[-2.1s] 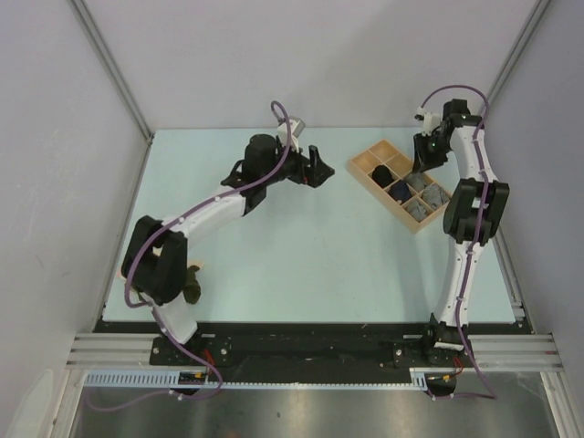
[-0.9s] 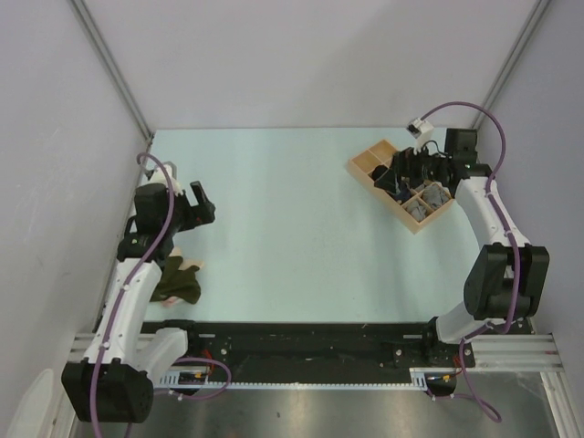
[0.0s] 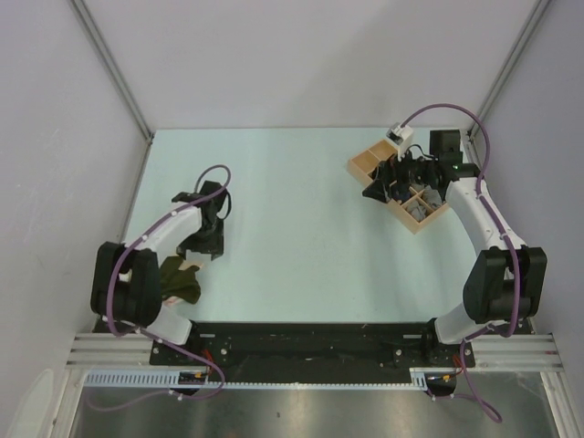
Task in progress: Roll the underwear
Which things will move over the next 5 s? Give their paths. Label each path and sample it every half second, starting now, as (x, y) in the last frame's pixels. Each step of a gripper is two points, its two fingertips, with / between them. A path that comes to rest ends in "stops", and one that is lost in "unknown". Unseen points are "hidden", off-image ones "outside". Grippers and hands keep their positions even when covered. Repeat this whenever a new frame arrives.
dark green underwear with cream waistband: (174, 278) (174, 278) (202, 227) (254, 218) (314, 246) (301, 260) (298, 262) (298, 257) (297, 237) (298, 216) (325, 182)
robot's left gripper: (186, 258)/(210, 258) (197, 267)/(197, 267) (189, 199)/(189, 199) (268, 163)/(268, 163) (281, 220)/(281, 220) (240, 223)/(263, 221) (252, 249)/(269, 246) (261, 256)/(271, 255) (267, 232)/(267, 232) (257, 202)/(257, 202) (274, 173)/(274, 173)
robot's right gripper: (363, 193)/(379, 177) (363, 193)/(379, 177) (361, 195)/(376, 178) (360, 196)/(376, 178) (366, 195)/(381, 178) (349, 244)/(348, 220) (329, 245)/(338, 232) (331, 256)/(336, 253) (331, 228)/(331, 228) (336, 213)/(336, 213) (354, 179)/(354, 179)

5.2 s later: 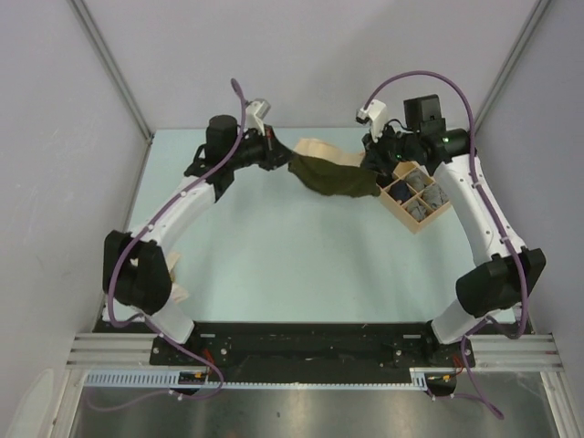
dark green underwear with cream waistband: (335, 170) (319, 239) (313, 268) (313, 268) (310, 261) (305, 246) (305, 240) (305, 240) (304, 239) (301, 237) (299, 235)
robot's left gripper: (296, 155)/(296, 155) (244, 229)/(258, 225) (238, 218)/(256, 212) (257, 253)/(270, 250) (267, 244)/(267, 244) (263, 200)/(265, 200) (247, 193)/(258, 192) (262, 263)/(269, 262) (267, 260)/(277, 260) (271, 274)/(271, 274) (260, 267)/(274, 266)
robot's right gripper: (361, 165)/(362, 165) (301, 288)/(301, 284) (332, 229)/(335, 218) (332, 231)/(338, 223) (318, 227)/(319, 226) (330, 210)/(331, 208) (330, 213)/(332, 206) (312, 263)/(311, 256) (315, 259)/(314, 252) (315, 259)/(315, 252) (323, 231)/(324, 223)

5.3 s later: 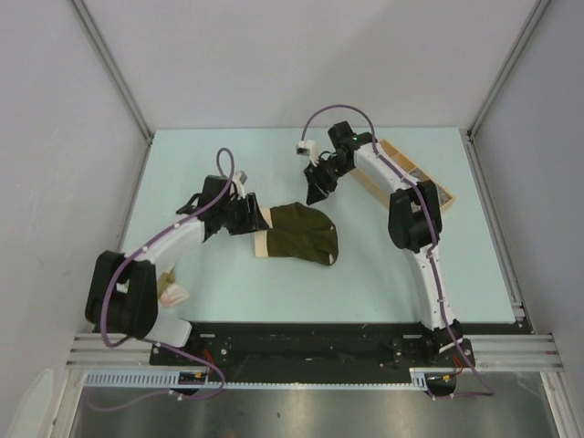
dark green underwear with cream waistband: (297, 234) (297, 236) (297, 236) (297, 236) (297, 236) (295, 247) stops
robot's left gripper: (255, 230)/(268, 228) (257, 266)/(267, 265) (228, 235)/(248, 235) (211, 230)/(235, 230) (207, 232)/(231, 231) (209, 229)/(234, 229) (242, 214)/(262, 214) (256, 204)/(271, 207) (259, 208)/(270, 211) (263, 209)/(269, 211) (266, 210)/(268, 211)
robot's right gripper: (308, 204)/(311, 198) (312, 219)/(315, 214) (289, 243)/(290, 233) (289, 245)/(290, 240) (289, 247)/(289, 247) (293, 301)/(291, 295) (311, 198)/(313, 192) (312, 213)/(316, 209) (308, 209)/(312, 204) (301, 209)/(305, 205) (299, 207)/(301, 204)

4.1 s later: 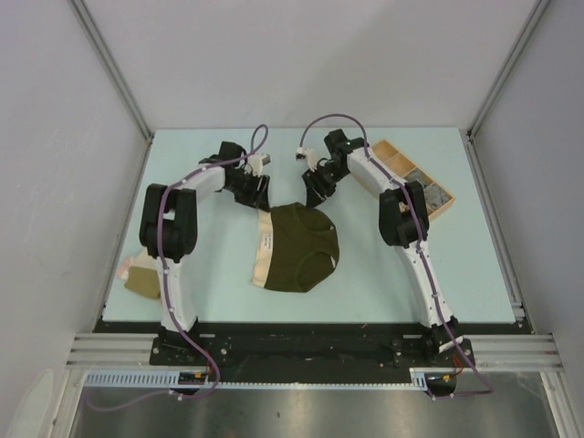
dark green underwear with cream waistband: (295, 247) (295, 247) (295, 248) (295, 241) (295, 235) (295, 237) (293, 242) (293, 242) (292, 240) (292, 245) (292, 247)
robot's left gripper: (258, 207)/(269, 210) (263, 209)/(270, 211) (267, 211)/(267, 211) (266, 204)/(266, 204) (268, 186)/(268, 186) (261, 203)/(261, 203) (255, 219)/(255, 219) (252, 217)/(252, 217) (255, 212)/(255, 212) (255, 221)/(255, 221) (255, 238)/(255, 238)
robot's right gripper: (307, 209)/(311, 205) (300, 208)/(304, 203) (298, 208)/(300, 206) (303, 201)/(303, 201) (302, 178)/(302, 178) (293, 217)/(293, 217) (295, 221)/(295, 221) (294, 224)/(294, 224) (300, 218)/(300, 218) (299, 230)/(299, 230) (301, 241)/(301, 241)

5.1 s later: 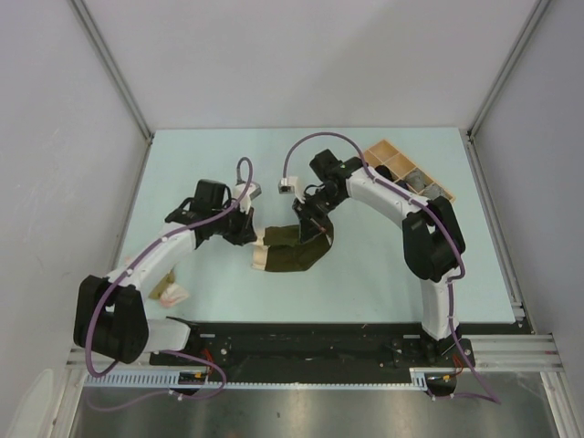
robot's left gripper: (256, 238)/(256, 238) (257, 247)/(257, 247) (259, 254)/(259, 254) (257, 258)/(262, 263) (245, 233)/(259, 244) (249, 246)/(263, 247) (254, 250)/(269, 245) (258, 256)/(270, 247) (251, 246)/(263, 238) (192, 228)/(213, 215) (188, 237)/(210, 222)
robot's right gripper: (301, 242)/(301, 242) (301, 249)/(301, 249) (304, 257)/(304, 257) (306, 263)/(306, 262) (307, 264)/(308, 261) (303, 260)/(304, 257) (294, 249)/(295, 247) (288, 252)/(290, 249) (288, 266)/(285, 249) (275, 275)/(271, 255) (274, 277)/(271, 258)

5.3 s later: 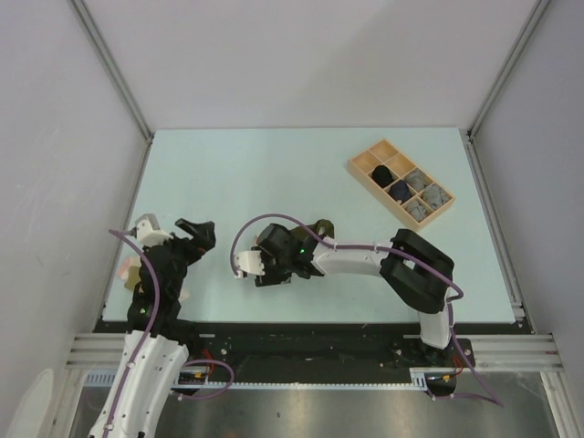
robot's left gripper: (188, 238)/(210, 223) (191, 239)/(213, 224) (215, 246)/(229, 236) (246, 254)/(247, 253) (266, 259)/(267, 258) (271, 247)/(272, 246) (266, 238)/(267, 237) (257, 237)/(261, 233) (252, 232)/(256, 228) (229, 222)/(236, 218) (222, 236)/(229, 232)
robot's right gripper: (273, 276)/(270, 259) (273, 266)/(273, 265) (273, 246)/(273, 246) (269, 241)/(269, 241) (270, 243)/(270, 243) (270, 242)/(270, 242) (271, 244)/(271, 244) (271, 247)/(271, 247) (267, 253)/(267, 253) (265, 260)/(265, 260) (269, 266)/(270, 257)

